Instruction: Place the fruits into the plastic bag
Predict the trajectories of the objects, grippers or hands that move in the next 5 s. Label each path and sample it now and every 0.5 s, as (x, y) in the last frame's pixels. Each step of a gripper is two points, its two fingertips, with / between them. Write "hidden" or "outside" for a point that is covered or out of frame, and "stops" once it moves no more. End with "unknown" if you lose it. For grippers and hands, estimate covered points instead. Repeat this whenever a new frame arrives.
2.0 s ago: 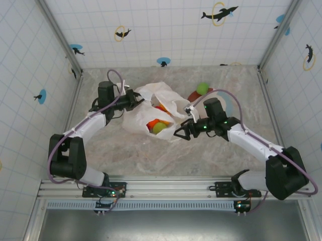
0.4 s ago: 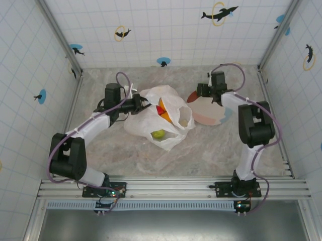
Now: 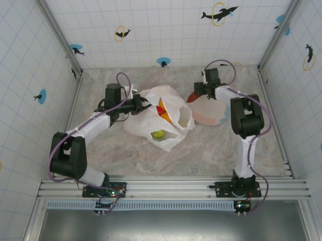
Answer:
round green fruit: hidden hidden hidden (205, 119) (191, 136) (180, 138) hidden hidden hidden hidden hidden
robot's right gripper: (196, 87)/(211, 86) (197, 90)/(208, 88) (199, 89)/(210, 87) (198, 116)/(209, 114) (184, 144)/(193, 139) (167, 131)/(175, 126) (152, 120)/(161, 116) (143, 117)/(152, 113) (141, 115)/(152, 109) (144, 114)/(157, 107) (151, 116)/(163, 109)

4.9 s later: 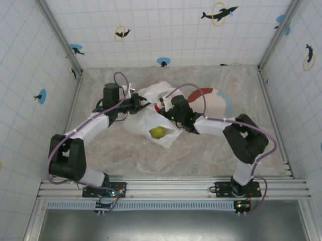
white plastic bag: (154, 114) (154, 112) (156, 113) (158, 117) (156, 118) (156, 118) (155, 118) (154, 118) (155, 118) (155, 116) (159, 119)
robot's left gripper: (151, 102)/(151, 102) (150, 101)/(150, 101) (149, 100)/(149, 100) (149, 100)/(149, 100) (148, 100)/(148, 100) (148, 100)/(148, 100) (148, 100)/(148, 100) (148, 100)/(148, 100) (148, 101)/(148, 101) (137, 96)/(142, 92) (146, 93)/(158, 99)
robot's right gripper: (149, 114)/(161, 107) (160, 127)/(170, 118) (172, 135)/(179, 124) (179, 142)/(185, 130) (173, 156)/(177, 144) (177, 151)/(182, 138) (177, 133)/(185, 118) (178, 135)/(182, 122) (178, 128)/(180, 123) (176, 116)/(176, 116) (175, 107)/(175, 107)

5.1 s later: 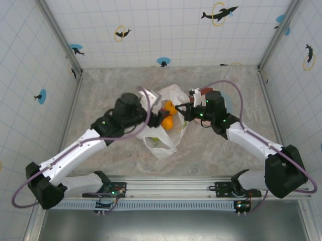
white plastic bag: (159, 119) (158, 119) (158, 118) (158, 117) (158, 113) (157, 95) (154, 93) (155, 81) (156, 83) (157, 85) (157, 88)
robot's left gripper: (157, 102)/(168, 112) (165, 126)/(169, 142) (168, 133)/(166, 148) (171, 138)/(168, 147) (172, 130)/(172, 130) (138, 77)/(138, 77) (113, 52)/(113, 52) (118, 49)/(118, 49) (124, 63)/(125, 63) (115, 62)/(128, 63) (108, 76)/(124, 76)
robot's right gripper: (176, 107)/(176, 107) (177, 106)/(177, 106) (178, 104)/(178, 104) (178, 104)/(178, 104) (181, 101)/(181, 101) (189, 74)/(189, 74) (189, 51)/(189, 51) (185, 44)/(185, 44) (185, 47)/(185, 47) (183, 56)/(188, 57) (191, 64)/(203, 62)

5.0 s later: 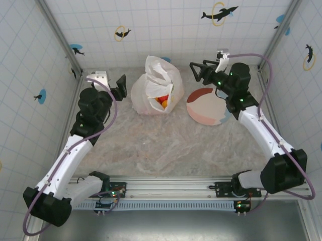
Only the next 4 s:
robot's left gripper: (108, 75)/(124, 76) (105, 105)/(120, 100) (96, 123)/(113, 118) (91, 129)/(108, 125) (93, 124)/(110, 121) stops
robot's right gripper: (191, 64)/(203, 62) (204, 88)/(222, 86) (222, 120)/(240, 123) (223, 127)/(241, 130) (226, 123)/(243, 127) (223, 124)/(240, 126) stops

